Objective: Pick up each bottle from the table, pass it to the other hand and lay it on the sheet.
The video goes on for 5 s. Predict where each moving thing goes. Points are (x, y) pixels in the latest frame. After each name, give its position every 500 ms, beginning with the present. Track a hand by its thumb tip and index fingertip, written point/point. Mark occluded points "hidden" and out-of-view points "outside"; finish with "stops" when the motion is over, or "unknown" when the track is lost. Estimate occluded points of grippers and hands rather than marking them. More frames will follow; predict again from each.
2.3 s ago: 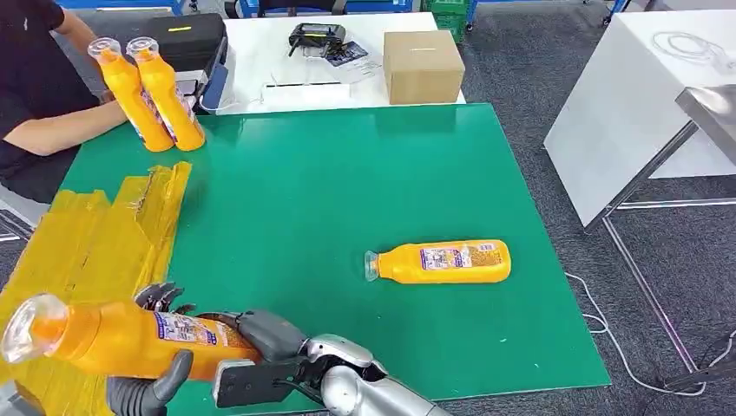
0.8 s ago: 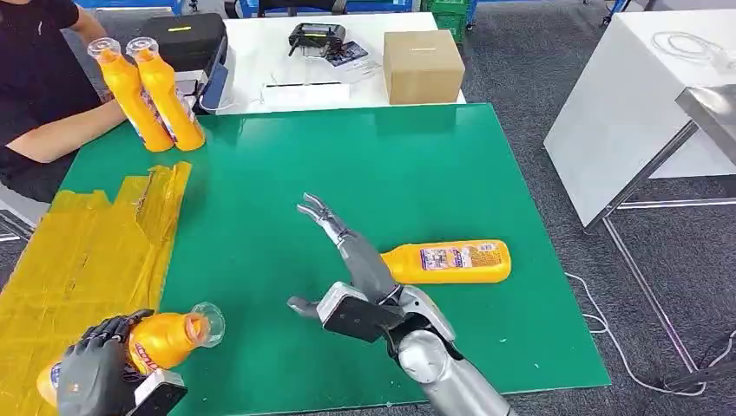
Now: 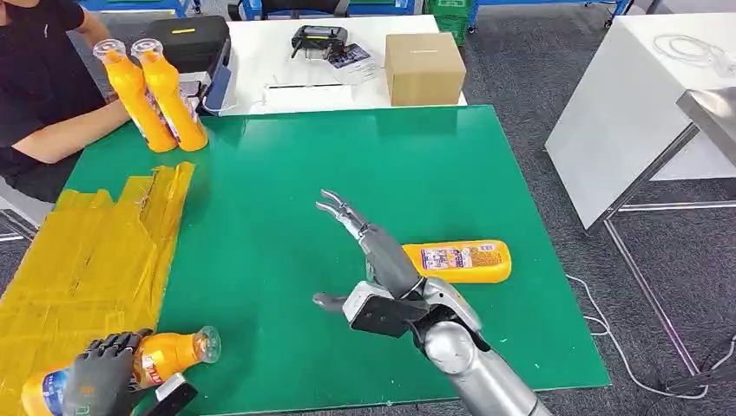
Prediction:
orange detergent bottle: (115, 371) (115, 369) (106, 356) (104, 352) (102, 348) (102, 348) (102, 348) (98, 341) (56, 329) (2, 325) (3, 215)
orange detergent bottle: (443, 262) (443, 262) (443, 262) (443, 262) (443, 262) (443, 262) (443, 262) (444, 262) (449, 258) (454, 254) (462, 255)
left robot hand: (140, 388)/(148, 332) (138, 388)/(147, 329) (133, 375)/(140, 318) (129, 376)/(131, 312) (124, 377)/(121, 306) (147, 347)/(101, 296) (80, 339)/(44, 295) (52, 330)/(17, 278) (67, 320)/(28, 250) (64, 314)/(25, 243) (61, 313)/(23, 241)
right robot hand: (315, 298)/(317, 205) (321, 299)/(322, 205) (320, 296)/(319, 203) (324, 292)/(323, 201) (329, 288)/(328, 198) (333, 295)/(332, 207) (359, 283)/(361, 207) (389, 274)/(393, 207) (419, 276)/(419, 214) (436, 285)/(428, 225) (453, 286)/(444, 225)
human hand on the left: (131, 101)/(147, 108) (133, 101)/(149, 108) (136, 100)/(152, 108) (113, 99)/(132, 108) (90, 98)/(112, 108) (23, 138)/(52, 144) (43, 256)/(54, 271) (46, 321)/(47, 348) (32, 310)/(35, 348) outside (2, 221)/(7, 239)

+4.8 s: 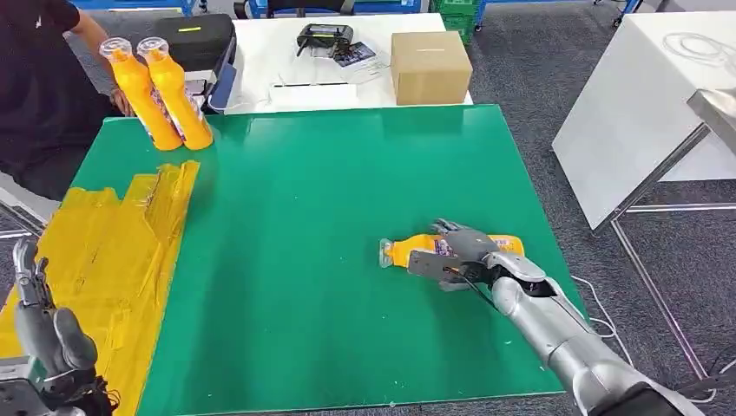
orange detergent bottle: hidden (44, 172) (110, 101) (122, 100) stops
orange detergent bottle: (455, 255) (468, 256) (478, 257) (478, 257) (478, 257) (478, 259) (477, 260) (475, 263) (470, 258) (450, 259) (384, 263)
left robot hand: (63, 311)/(25, 241) (58, 315)/(23, 244) (54, 319)/(22, 248) (46, 325)/(11, 254) (41, 328)/(3, 257) (43, 322)/(8, 252) (44, 317)/(13, 246) (48, 315)/(18, 246) (62, 301)/(37, 230) (53, 309)/(29, 247) (17, 356)/(0, 319)
right robot hand: (442, 286)/(432, 225) (461, 288)/(452, 227) (475, 291)/(466, 230) (475, 286)/(466, 223) (481, 285)/(473, 222) (493, 292)/(486, 230) (506, 299)/(499, 238) (504, 299)/(495, 240) (463, 290)/(455, 233) (430, 284)/(422, 239) (368, 287)/(360, 241)
human hand on the left: outside (45, 184)/(57, 204) (115, 122)/(140, 146) (124, 118)/(149, 145) (76, 126)/(83, 128) (89, 115)/(96, 119) (101, 103)/(109, 110) (120, 100)/(136, 108) (123, 110)/(140, 117) stops

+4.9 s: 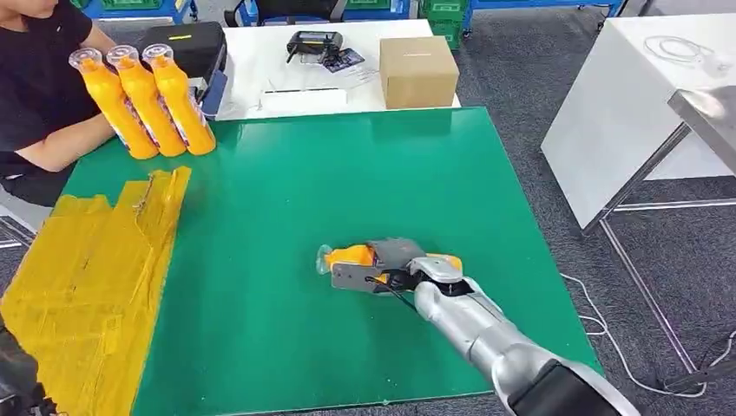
orange detergent bottle: (393, 265) (347, 255) (364, 249) (326, 252) (281, 271) (255, 296) (238, 314) (235, 320) (232, 326) (229, 330) (227, 332)
left robot hand: (17, 356)/(0, 319) outside (55, 336)/(38, 252) (118, 329)/(104, 241) (173, 328)/(158, 237) (196, 334)/(176, 242) (210, 337)/(189, 251) (212, 334)/(196, 267) (214, 331)/(203, 283) (216, 330)/(207, 294) (217, 330)/(206, 296)
right robot hand: (375, 290)/(367, 244) (339, 278)/(331, 229) (354, 277)/(359, 219) (317, 286)/(325, 219) (277, 306)/(278, 238) (257, 330)/(250, 265) (244, 347)/(231, 284) (241, 353)/(226, 289) (238, 359)/(222, 293) (235, 363)/(217, 295) (233, 365)/(214, 293)

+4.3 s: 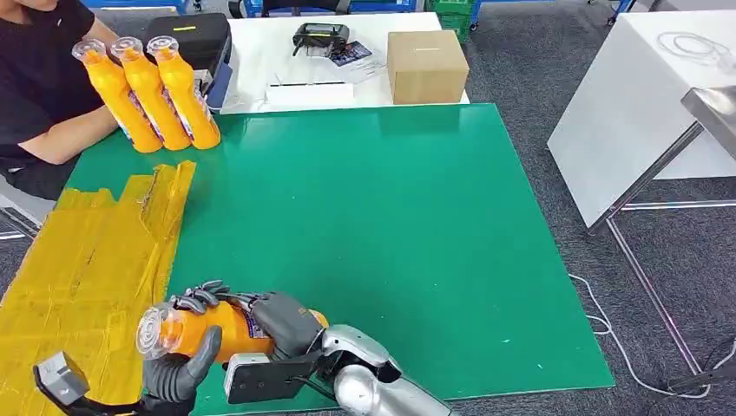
orange detergent bottle: (230, 330) (228, 331) (226, 332) (223, 333) (209, 328) (194, 324) (145, 316) (60, 347) (101, 342) (149, 316) (151, 315)
left robot hand: (215, 330)/(207, 293) (217, 330)/(206, 295) (218, 331)/(205, 297) (218, 330)/(202, 298) (197, 320)/(180, 292) (179, 312)/(162, 286) (154, 299)/(129, 285) (140, 341)/(127, 292) (173, 345)/(169, 298) (228, 341)/(219, 285) (230, 343)/(221, 281)
right robot hand: (236, 362)/(219, 296) (234, 364)/(216, 294) (232, 366)/(213, 292) (230, 366)/(212, 291) (232, 358)/(217, 286) (233, 353)/(219, 281) (233, 352)/(220, 279) (240, 345)/(220, 269) (241, 339)/(219, 264) (237, 334)/(214, 260) (236, 335)/(214, 260)
human hand on the left: (124, 106)/(140, 113) (124, 106)/(140, 113) (124, 106)/(140, 113) (124, 106)/(140, 113) (124, 106)/(140, 113) (124, 106)/(140, 113) (124, 106)/(140, 113) (124, 106)/(140, 113) (124, 106)/(140, 113) (128, 106)/(144, 113) (59, 137)/(93, 157)

